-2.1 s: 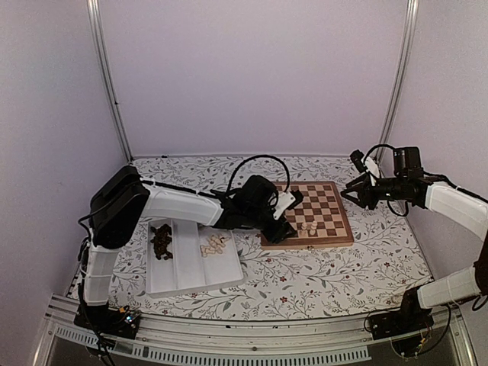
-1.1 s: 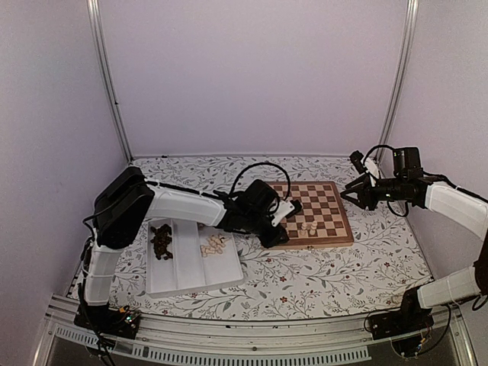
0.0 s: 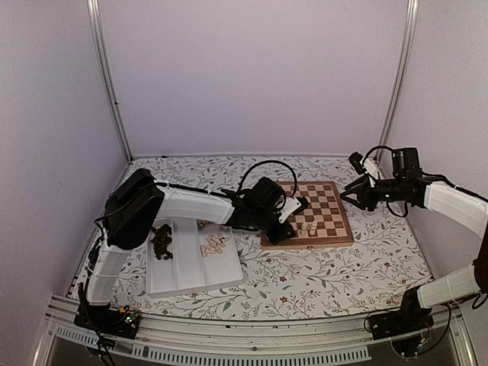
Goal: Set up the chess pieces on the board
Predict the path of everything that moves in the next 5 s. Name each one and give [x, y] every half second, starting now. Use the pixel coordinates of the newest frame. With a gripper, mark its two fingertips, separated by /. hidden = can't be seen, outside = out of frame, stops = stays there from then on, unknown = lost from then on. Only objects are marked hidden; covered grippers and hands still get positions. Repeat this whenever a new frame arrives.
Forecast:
light wooden pawn: [213, 243] [213, 243] [213, 243] [213, 243] [213, 243] hidden hidden [233, 259] [236, 272] stops
light wooden chess piece: [218, 241] [218, 241] [218, 241] [218, 241] [218, 241] hidden hidden [228, 258] [233, 266] [236, 266] [237, 265]
robot's left gripper: [291, 232]/[293, 235] [293, 230]/[296, 233] [291, 227]/[298, 236] [268, 219]/[277, 233] [214, 228]/[220, 235] [207, 240]/[214, 250] [215, 240]/[222, 251] [218, 254]/[221, 261] [224, 262]/[227, 270] [222, 262]/[226, 272] [229, 244]/[238, 251]

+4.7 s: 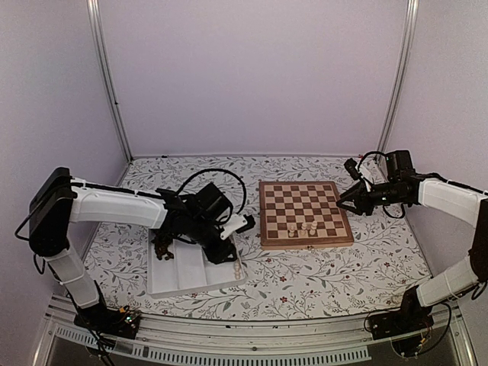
light wooden pawn: [237, 274] [237, 274] hidden hidden hidden [250, 215] [260, 200] [259, 205] [278, 200] [314, 195] [333, 216]
light wooden chess piece: [237, 265] [237, 265] hidden hidden hidden [247, 221] [255, 207] [255, 211] [255, 207] [255, 203] [243, 191]
robot's left gripper: [229, 249]/[236, 260] [228, 253]/[238, 258] [231, 268]/[241, 274] [231, 269]/[238, 272] [225, 267]/[228, 269] [244, 223]/[246, 225] [252, 211]/[253, 214] [252, 214]/[254, 216] [250, 212]/[252, 214] [256, 200]/[258, 202] [239, 198]/[241, 200]
robot's right gripper: [337, 204]/[341, 198] [337, 204]/[341, 198] [337, 204]/[341, 198] [337, 204]/[341, 198] [333, 201]/[337, 195] [286, 185]/[286, 180] [262, 207]/[262, 203] [259, 202]/[258, 200] [259, 201]/[259, 200] [321, 196]/[322, 194] [339, 218]/[341, 216]

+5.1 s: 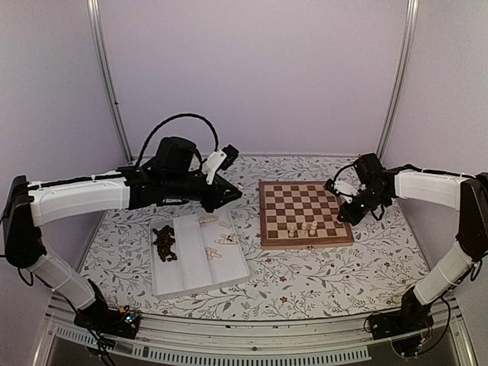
light wooden chess piece: [239, 188] [239, 188] [239, 187] [240, 188] [252, 207] [261, 227] hidden hidden [283, 215] [285, 212] [290, 211]
robot's left gripper: [238, 193]/[240, 195] [237, 190]/[239, 192] [237, 190]/[239, 192] [237, 190]/[239, 192] [251, 210]/[251, 212] [258, 234]/[258, 235] [259, 239]/[259, 240] [260, 242]/[260, 243] [245, 213]/[247, 222] [270, 199]/[276, 215] [284, 204]/[287, 213]
robot's right gripper: [340, 218]/[341, 217] [338, 220]/[339, 218] [337, 222]/[340, 219] [336, 223]/[341, 218] [317, 194]/[318, 182] [284, 229]/[279, 212] [267, 244]/[261, 227] [263, 241]/[261, 235] [283, 218]/[282, 213] [292, 216]/[290, 213] [293, 217]/[291, 214]

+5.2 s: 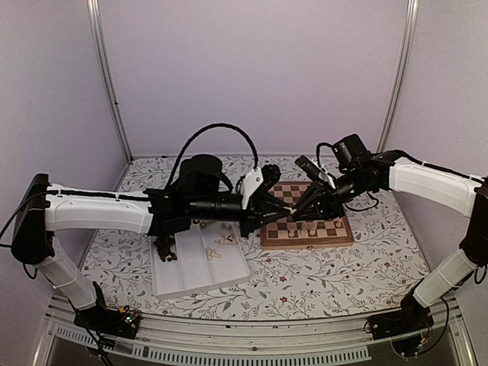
light wooden chess piece: [292, 210] [307, 214] [327, 223] hidden hidden hidden hidden [327, 233] [327, 232] [326, 229] [325, 228]
robot's left gripper: [288, 209]/[289, 212] [302, 210]/[303, 213] [323, 219]/[324, 222] [331, 233]/[332, 235] [326, 232]/[327, 235] [327, 226]/[331, 240] [308, 180]/[317, 197] [236, 171]/[250, 184] [239, 164]/[254, 176] [241, 164]/[255, 176] [236, 167]/[249, 177]
robot's right gripper: [293, 218]/[291, 215] [319, 215]/[316, 205] [354, 202]/[360, 196] [356, 201]/[363, 195] [356, 201]/[363, 195] [355, 201]/[363, 196] [352, 212]/[356, 208] [334, 242]/[337, 236] [327, 241]/[328, 239] [325, 237]/[326, 236] [329, 233]/[332, 228]

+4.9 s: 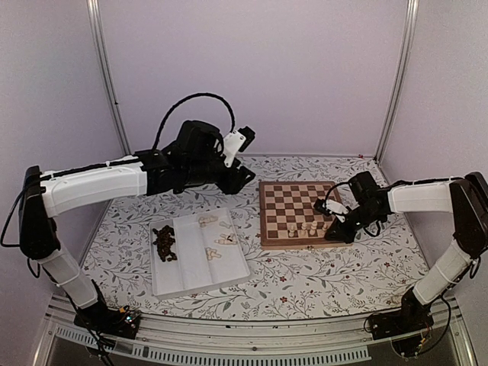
light wooden chess piece: [223, 242] [223, 242] [223, 242] hidden [227, 245] [230, 232] [225, 227] [220, 224] [216, 223] [201, 221] [214, 190]
light wooden chess piece: [230, 242] [230, 242] [230, 242] [230, 242] [231, 244] [235, 234] [231, 229] [226, 226] [224, 229] [226, 255] [226, 256]
light wooden pawn: [227, 237] [227, 237] [227, 237] [227, 237] [230, 240] [235, 228] [230, 223] [225, 219] [223, 220] hidden hidden
robot's left gripper: [239, 165]/[253, 176] [211, 212]/[221, 220] [213, 231]/[222, 241] [215, 241]/[220, 249] [221, 252]/[222, 255] [223, 235]/[225, 238] [220, 228]/[222, 231] [215, 227]/[217, 230] [210, 227]/[212, 230] [196, 226]/[198, 228] [210, 195]/[213, 197]
robot's right gripper: [326, 237]/[327, 235] [331, 225]/[335, 218] [331, 228]/[334, 220] [331, 228]/[335, 220] [330, 230]/[333, 223] [308, 198]/[310, 191] [250, 205]/[250, 202] [228, 220]/[228, 219] [226, 222]/[226, 221] [224, 233]/[224, 232] [287, 194]/[288, 192]

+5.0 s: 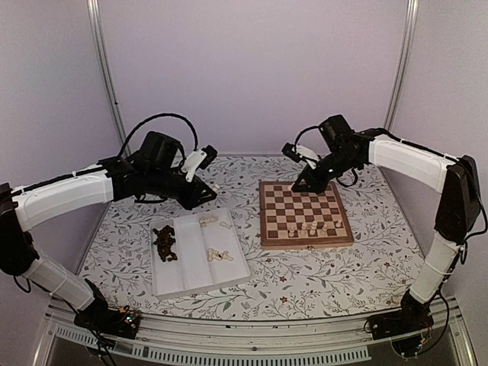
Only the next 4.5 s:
light wooden chess piece: [215, 188] [216, 200] [215, 199] [216, 201] [220, 206] [224, 210] [233, 223] hidden hidden [246, 222]
robot's left gripper: [211, 194]/[214, 196] [210, 205]/[213, 207] [210, 204]/[212, 206] [209, 206]/[212, 208] [210, 206]/[212, 208] [219, 214]/[221, 216] [229, 230]/[230, 231] [230, 234]/[231, 235] [230, 238]/[231, 239] [219, 208]/[223, 215]
robot's right gripper: [293, 191]/[294, 189] [329, 209]/[330, 207] [330, 219]/[331, 217] [331, 224]/[332, 222] [330, 226]/[333, 220] [297, 209]/[299, 200] [255, 226]/[253, 211] [242, 238]/[237, 221] [237, 236]/[235, 232] [251, 225]/[250, 220]

